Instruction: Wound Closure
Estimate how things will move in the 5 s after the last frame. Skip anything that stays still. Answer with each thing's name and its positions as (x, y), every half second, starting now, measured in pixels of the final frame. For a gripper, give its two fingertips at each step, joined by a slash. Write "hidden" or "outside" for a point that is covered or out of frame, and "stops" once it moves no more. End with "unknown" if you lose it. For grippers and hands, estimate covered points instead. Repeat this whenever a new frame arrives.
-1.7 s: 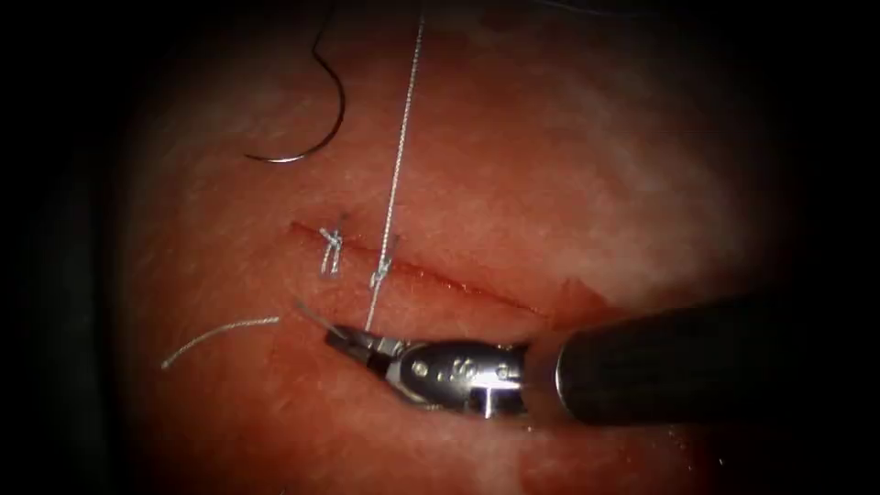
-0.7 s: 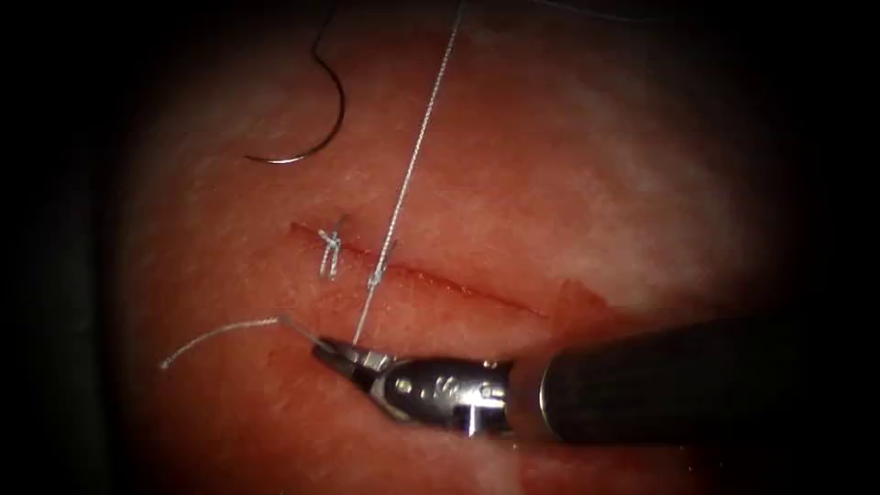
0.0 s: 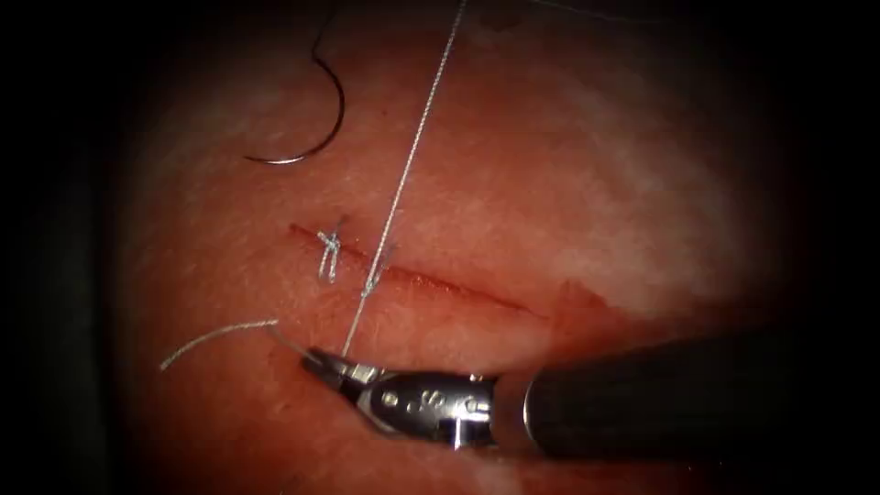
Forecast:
curved suture needle: (316, 124) (316, 124) (316, 124) (318, 123) (328, 122) (332, 122) stops
long braided suture thread: (419, 135) (370, 126) (337, 124) (392, 135) (416, 135) (453, 131) (469, 129) (467, 128) (450, 105) (424, 80) (619, 71)
short suture tail: (329, 360) (387, 349) (416, 330) (406, 360) (404, 371) (382, 370) (367, 367) (374, 368) stops
right gripper: (308, 349)/(303, 362) (363, 337)/(328, 395) (440, 334)/(402, 405) (554, 323)/(528, 398) (448, 257)/(418, 323) (387, 207)/(353, 269) (361, 186)/(327, 244) (338, 203)/(321, 233) (352, 191)/(336, 218) (400, 172)/(363, 230) (645, 235)/(615, 294)

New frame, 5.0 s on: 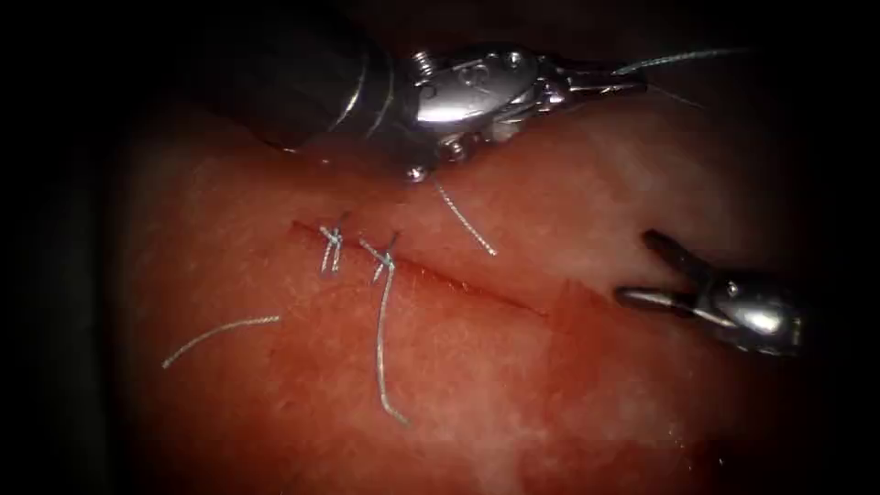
long braided suture thread: (619, 71) (653, 249) (663, 358) (654, 355) (652, 346) (652, 334) (655, 297) (659, 260) (636, 209) (559, 323) (518, 396)
short suture tail: (381, 370) (381, 370) (381, 370) (381, 370) (381, 370) (381, 370) (368, 364) (355, 359) (368, 360) stops
left gripper: (643, 76)/(646, 87) (552, 137)/(573, 246) (401, 251)/(411, 418) (359, 318)/(361, 435) (364, 334)/(360, 411) (414, 357)/(384, 408) (401, 361)/(384, 393) (389, 365)/(384, 378) (396, 364)/(394, 374) (401, 361)/(399, 372) (404, 366)/(402, 377)
right gripper: (645, 235)/(615, 294) (710, 307)/(689, 348) (704, 346)/(682, 403) (598, 356)/(570, 426) (533, 362)/(503, 433) (531, 353)/(500, 424) (509, 342)/(487, 415) (487, 331)/(474, 406) (403, 279)/(401, 351) (343, 259)/(343, 328) (315, 251)/(314, 319)

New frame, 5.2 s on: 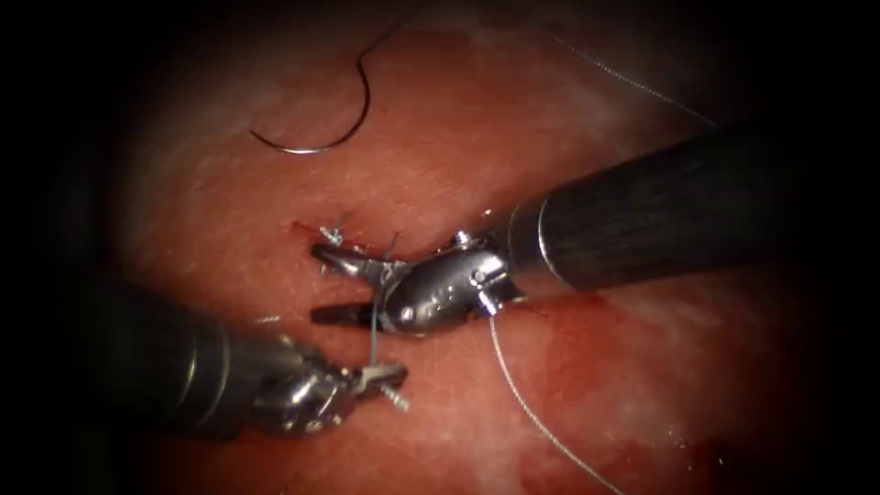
short suture tail: (374, 362) (370, 363) (309, 377) (260, 353) (204, 328) (124, 298) (137, 307) (151, 313) stops
short white thread scrap: (217, 333) (217, 333) (217, 333) (210, 328) (200, 321) (184, 302) stops
left gripper: (406, 370)/(403, 381) (406, 370)/(404, 381) (341, 391)/(338, 401) (284, 368)/(283, 377) (215, 335)/(216, 344) (93, 261)/(99, 278) (58, 279)/(62, 357) (209, 238)/(243, 400) (233, 192)/(264, 337) (257, 145)/(286, 275) (280, 99)/(307, 212)
right gripper: (312, 249)/(311, 316) (311, 285)/(309, 296) (341, 242)/(333, 312) (365, 238)/(353, 313) (386, 236)/(371, 314) (392, 239)/(375, 319) (395, 241)/(381, 320) (399, 243)/(384, 325) (445, 262)/(429, 342) (491, 280)/(475, 359) (538, 298)/(521, 377)

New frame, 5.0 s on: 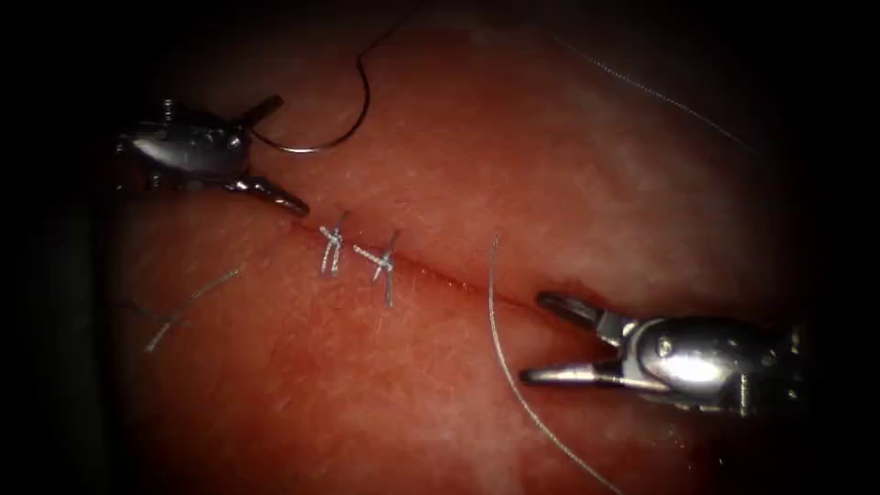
curved suture needle: (335, 122) (333, 123) (331, 123) (329, 124) (348, 138) (393, 209) (418, 279) (433, 296) stops
long braided suture thread: (518, 396) (518, 396) (518, 396) (518, 396) (518, 396) (518, 330) (571, 254) (582, 260) (578, 284) (569, 313) (564, 330)
left gripper: (280, 99)/(307, 212) (289, 116)/(308, 197) (297, 134)/(309, 182) (305, 151)/(311, 168) (330, 166)/(330, 183) (359, 241)/(364, 257) (389, 298)/(393, 318) (409, 308)/(412, 326) (408, 276)/(416, 330) (402, 234)/(417, 332) (406, 222)/(419, 336)
right gripper: (538, 298)/(521, 377) (528, 302)/(512, 381) (519, 305)/(503, 386) (510, 308)/(494, 391) (521, 264)/(495, 337) (514, 226)/(492, 290) (490, 210)/(467, 275) (446, 256)/(439, 284) (442, 268)/(439, 291) (448, 272)/(447, 296) (445, 276)/(446, 303)

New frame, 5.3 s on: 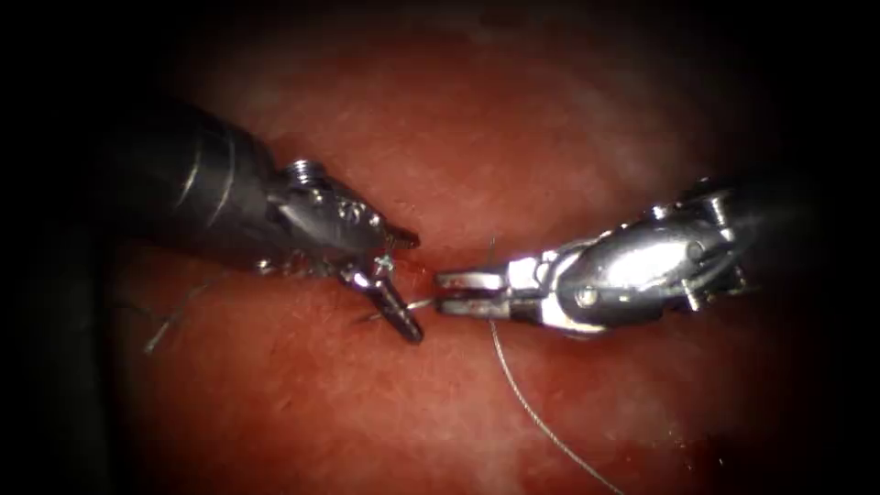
curved suture needle: (426, 302) (407, 312) (406, 313) (422, 321) (428, 329) (428, 324) (427, 318) (425, 328) (445, 325) (480, 310) (483, 261)
long braided suture thread: (564, 330) (591, 316) (591, 336) (586, 339) (579, 325) (568, 303) (560, 303) (557, 309) (571, 316) (595, 326) (580, 285)
left gripper: (418, 241)/(419, 340) (417, 279)/(410, 336) (417, 315)/(417, 327) (439, 317)/(436, 330) (452, 318)/(450, 332) (453, 309)/(453, 324) (444, 304)/(443, 320) (434, 305)/(433, 321) (417, 290)/(432, 342) (393, 263)/(435, 377) (421, 291)/(452, 373)
right gripper: (436, 279)/(437, 307) (419, 293)/(418, 320) (415, 296)/(415, 323) (451, 250)/(436, 328) (504, 222)/(469, 314) (509, 231)/(463, 317) (460, 251)/(429, 321) (427, 253)/(413, 310) (439, 242)/(430, 290) (469, 231)/(462, 265) (472, 191)/(465, 216)

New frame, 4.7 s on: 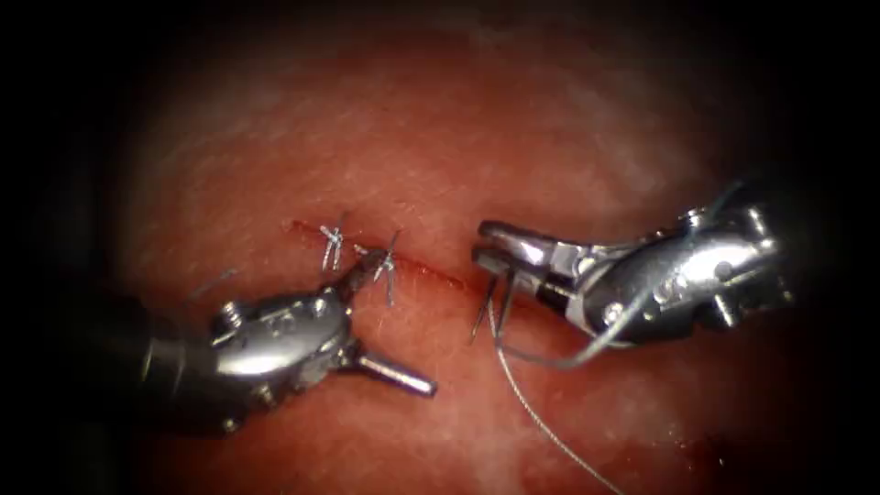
curved suture needle: (494, 304) (476, 232) (459, 224) (455, 229) (453, 243) (438, 273) (422, 325) (423, 337) (427, 337) (434, 329) (441, 318)
long braided suture thread: (605, 330) (564, 254) (539, 241) (532, 246) (524, 258) (516, 272) (516, 297) (517, 304) (517, 305) (526, 303) (539, 298)
left gripper: (384, 253)/(436, 391) (445, 316)/(462, 362) (444, 309)/(455, 341) (435, 314)/(447, 346) (430, 317)/(443, 351) (426, 318)/(439, 352) (419, 319)/(433, 351) (415, 318)/(428, 349) (411, 317)/(423, 346) (412, 314)/(423, 342) (415, 311)/(426, 338)
right gripper: (481, 227)/(474, 254) (466, 168)/(459, 191) (448, 161)/(443, 183) (443, 162)/(438, 183) (441, 171)/(437, 190) (424, 192)/(420, 210) (416, 237)/(412, 253) (416, 254)/(412, 270) (416, 262)/(412, 278) (422, 258)/(417, 275) (429, 246)/(424, 264)

